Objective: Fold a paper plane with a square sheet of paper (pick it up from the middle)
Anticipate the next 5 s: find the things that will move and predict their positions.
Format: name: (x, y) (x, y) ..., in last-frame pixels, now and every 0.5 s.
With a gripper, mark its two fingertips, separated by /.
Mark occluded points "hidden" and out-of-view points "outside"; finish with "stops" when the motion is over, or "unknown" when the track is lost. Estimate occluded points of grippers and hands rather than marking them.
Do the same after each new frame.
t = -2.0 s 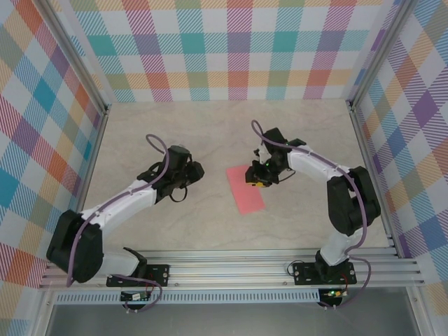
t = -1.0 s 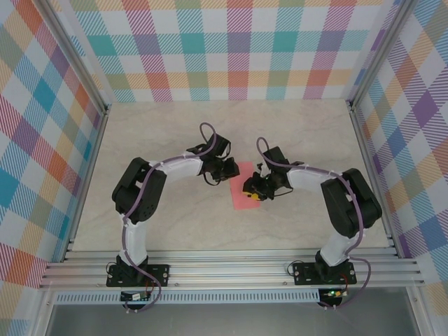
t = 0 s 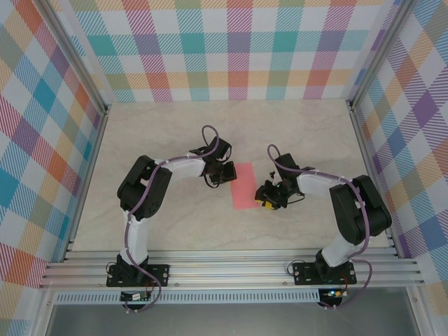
robot's left gripper: (233, 179)/(234, 179) (233, 179)/(234, 179) (233, 179)/(234, 179) (233, 179)/(234, 179) (233, 179)/(234, 179) (233, 179)/(234, 179) (233, 179)/(238, 178) (234, 183)/(245, 185) (247, 198)/(257, 205) (248, 196)/(252, 199) (249, 198)/(249, 198)
robot's right gripper: (256, 201)/(262, 205) (253, 201)/(259, 205) (254, 201)/(260, 205) (250, 199)/(257, 203) (245, 188)/(253, 192) (247, 186)/(253, 190) (250, 189)/(251, 190) (249, 187)/(250, 187) (249, 188)/(250, 188) (249, 188)/(250, 189) (250, 187)/(254, 190)

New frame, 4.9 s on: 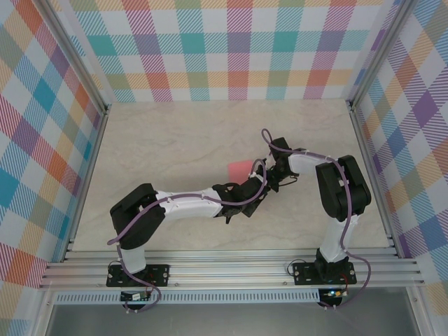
robot's left gripper: (249, 198)/(249, 198) (243, 196)/(243, 196) (244, 196)/(244, 196) (241, 196)/(241, 196) (236, 190)/(236, 190) (231, 190)/(231, 190) stops
robot's right gripper: (250, 188)/(252, 190) (257, 176)/(262, 180) (247, 172)/(249, 173) (247, 176)/(249, 177) stops

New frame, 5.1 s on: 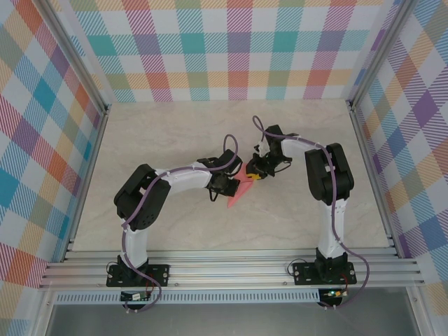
robot's right gripper: (246, 176)/(249, 177) (254, 165)/(256, 166) (246, 194)/(246, 194) (231, 202)/(231, 202) (229, 204)/(229, 204) (229, 205)/(229, 205) (228, 207)/(228, 207) (233, 199)/(233, 199) (234, 197)/(234, 197) (236, 198)/(236, 198) (242, 187)/(242, 187)

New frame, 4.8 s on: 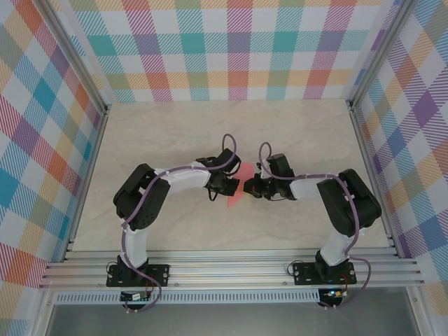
robot's left gripper: (230, 190)/(230, 190) (230, 190)/(230, 190) (230, 190)/(230, 190) (230, 190)/(230, 190) (230, 190)/(230, 190) (230, 190)/(230, 190) (230, 190)/(230, 190) (230, 190)/(230, 190) (230, 190)/(230, 190) (226, 185)/(231, 185) (243, 195)/(243, 195)
robot's right gripper: (241, 190)/(241, 190) (242, 190)/(242, 190) (249, 181)/(249, 181) (249, 186)/(249, 186) (250, 183)/(250, 183) (250, 184)/(250, 184) (243, 182)/(244, 182) (242, 184)/(242, 184) stops

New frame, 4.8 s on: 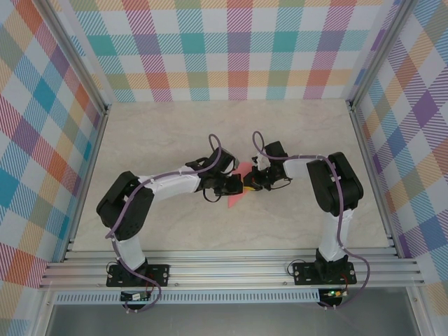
robot's left gripper: (240, 190)/(241, 190) (239, 198)/(239, 198) (237, 200)/(237, 200) (237, 200)/(237, 200) (235, 198)/(235, 198) (231, 201)/(231, 201) (237, 194)/(237, 194) (236, 203)/(236, 203) (232, 205)/(232, 205) (228, 202)/(228, 202) (234, 196)/(234, 196)

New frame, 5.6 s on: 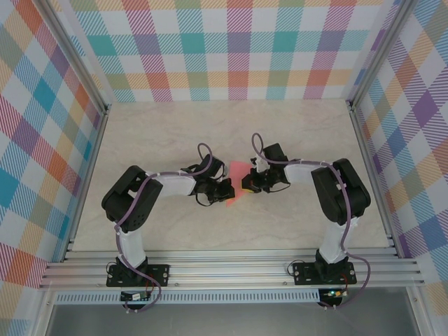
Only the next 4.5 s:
robot's left gripper: (233, 196)/(233, 196) (233, 196)/(233, 196) (233, 197)/(233, 197) (233, 186)/(235, 185) (231, 184)/(234, 184) (228, 184)/(235, 183) (230, 195)/(241, 198) (227, 194)/(238, 198) (229, 195)/(237, 198) (228, 198)/(234, 200)
robot's right gripper: (240, 188)/(240, 188) (242, 190)/(242, 190) (256, 180)/(257, 180) (254, 180)/(259, 184) (248, 176)/(253, 181) (246, 172)/(252, 177) (244, 172)/(249, 177) (243, 173)/(247, 177) stops

